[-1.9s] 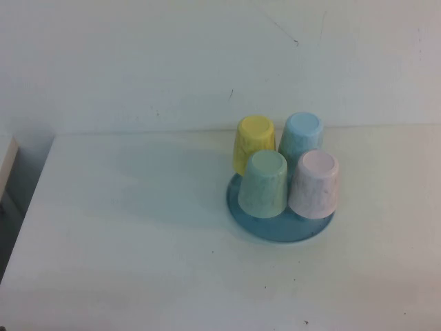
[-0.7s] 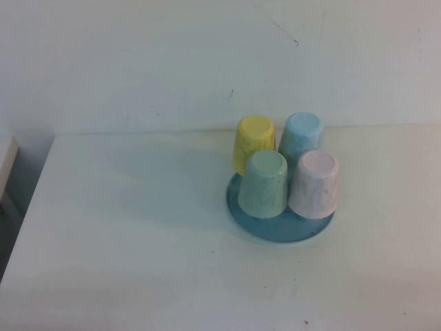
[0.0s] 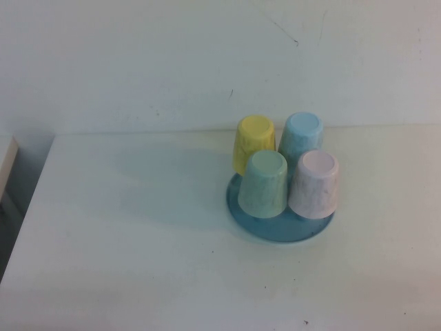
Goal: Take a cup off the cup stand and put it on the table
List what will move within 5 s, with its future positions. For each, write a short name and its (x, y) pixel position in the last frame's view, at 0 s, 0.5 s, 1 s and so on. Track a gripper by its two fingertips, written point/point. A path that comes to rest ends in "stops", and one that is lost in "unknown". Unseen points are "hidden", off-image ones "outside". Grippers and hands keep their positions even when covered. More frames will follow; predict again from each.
pink cup: (314, 185) (314, 185) (314, 185) (314, 185) (314, 185) (314, 185) (314, 185) (312, 184) (330, 207) (338, 210) (324, 174)
robot's right gripper: outside outside outside outside (384, 196)/(387, 190) (329, 179)/(341, 151) (310, 184)/(321, 156) (306, 188)/(317, 161) (332, 133)/(354, 102) (327, 231)/(347, 222) (342, 145)/(344, 176)

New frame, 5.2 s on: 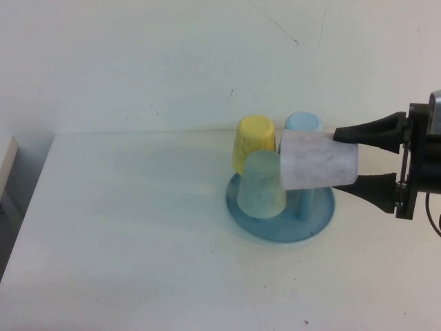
pink cup: (318, 159) (316, 154) (316, 158) (315, 162) (313, 161) (314, 154) (319, 145) (323, 140) (317, 146) (311, 152) (241, 181)
robot's left gripper: outside (3, 313)/(3, 313) (43, 321)/(43, 321) (160, 259)/(160, 259) (206, 179)/(218, 189) (280, 151)/(294, 171) (329, 150)/(336, 158) (339, 161)/(340, 163) (336, 165)/(337, 166) (333, 169)/(334, 170) (238, 209)/(239, 210)
robot's right gripper: (336, 137)/(334, 176) (335, 126)/(332, 166) (332, 136)/(332, 174) (332, 137)/(332, 175) (330, 134)/(330, 173) (331, 131)/(330, 170) (333, 122)/(330, 159) (328, 121)/(326, 157) (319, 120)/(319, 149) (318, 132)/(319, 158) (358, 165)/(365, 171)

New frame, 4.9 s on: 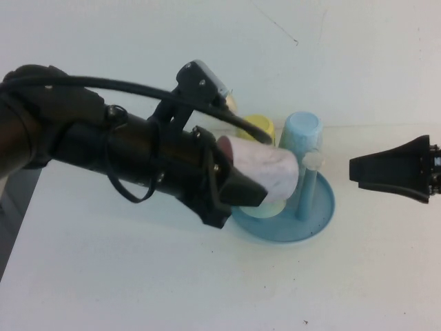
pink cup: (258, 170) (170, 229) (135, 253) stops
robot's left gripper: (264, 195)/(265, 197) (143, 248)/(143, 250) (149, 282)/(150, 283) (150, 280)/(151, 282) (150, 276)/(160, 292) (147, 214)/(160, 228) (131, 231)/(131, 231) outside outside stops
robot's right gripper: (349, 169)/(356, 178) (367, 199)/(380, 195) (368, 198)/(382, 194) (368, 198)/(382, 194) (368, 199)/(382, 195) (367, 200)/(377, 197) (390, 203)/(397, 192) (423, 158)/(428, 146) outside outside outside

